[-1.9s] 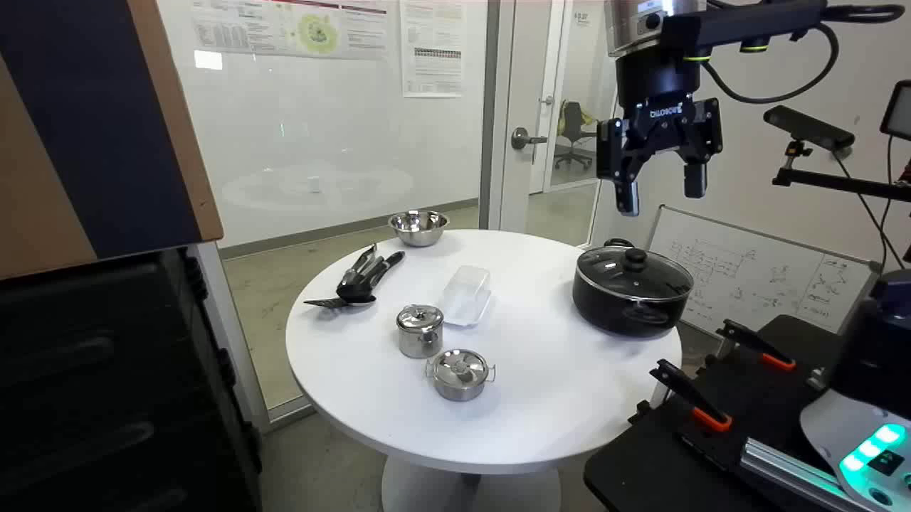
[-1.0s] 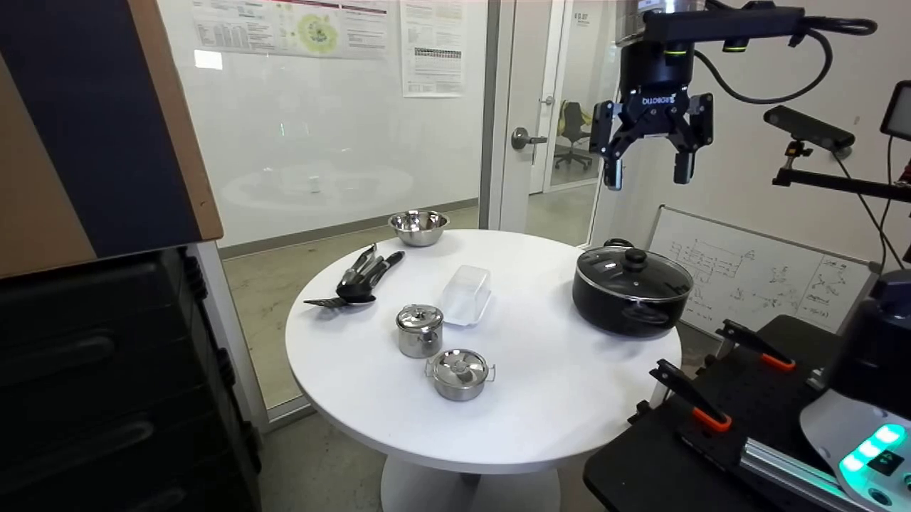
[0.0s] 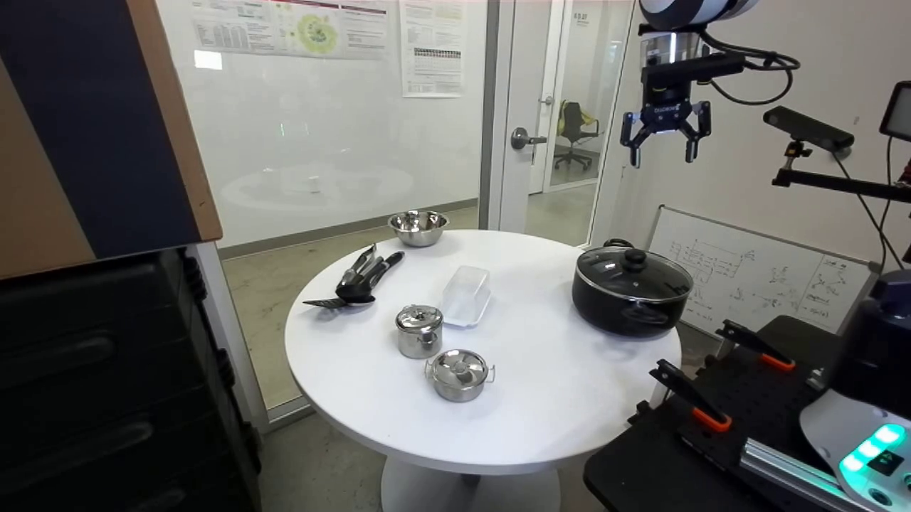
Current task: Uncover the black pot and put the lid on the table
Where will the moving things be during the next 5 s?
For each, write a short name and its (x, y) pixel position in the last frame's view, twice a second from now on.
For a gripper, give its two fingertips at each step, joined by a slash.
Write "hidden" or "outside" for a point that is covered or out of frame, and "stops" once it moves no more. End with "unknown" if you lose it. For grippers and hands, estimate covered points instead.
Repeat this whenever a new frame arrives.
gripper: (688, 160)/(640, 167) (685, 164)/(637, 170) (692, 180)/(645, 185) (687, 207)/(642, 210) (668, 229)/(625, 233) (666, 238)/(624, 243) (666, 243)/(624, 248) (663, 246)/(622, 252) (662, 249)/(621, 256) (655, 254)/(624, 260) (649, 254)/(627, 258)

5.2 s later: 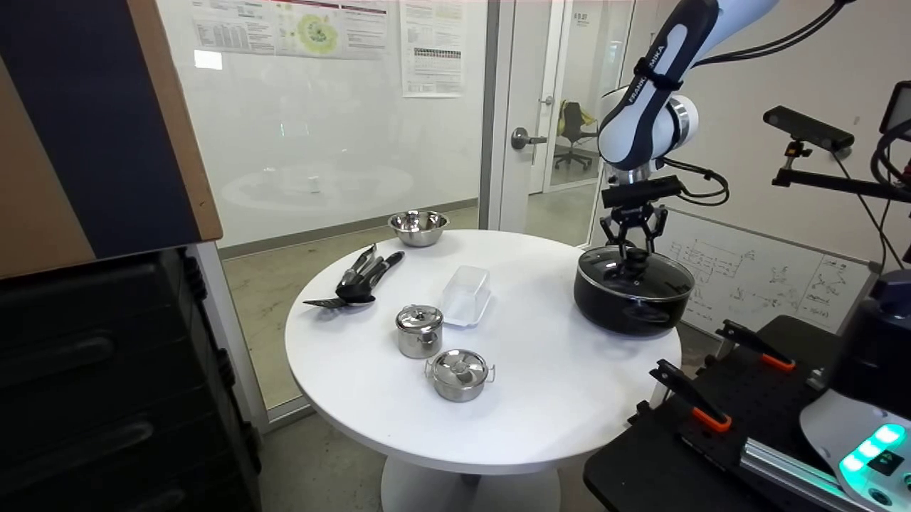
glass pot lid with black knob: (636, 272) (624, 255) (615, 243) (599, 265) (588, 289) (581, 301) (575, 308) (568, 312) (563, 313) (560, 319) (556, 328)
gripper: (648, 254)/(627, 257) (638, 232)/(617, 233) (630, 222)/(607, 225) (611, 242)/(589, 246) (599, 265)/(577, 272) (589, 275)/(566, 284) (588, 285)/(565, 293) (577, 284)/(554, 292) (573, 288)/(552, 296) (570, 292)/(548, 300) (566, 301)/(545, 308)

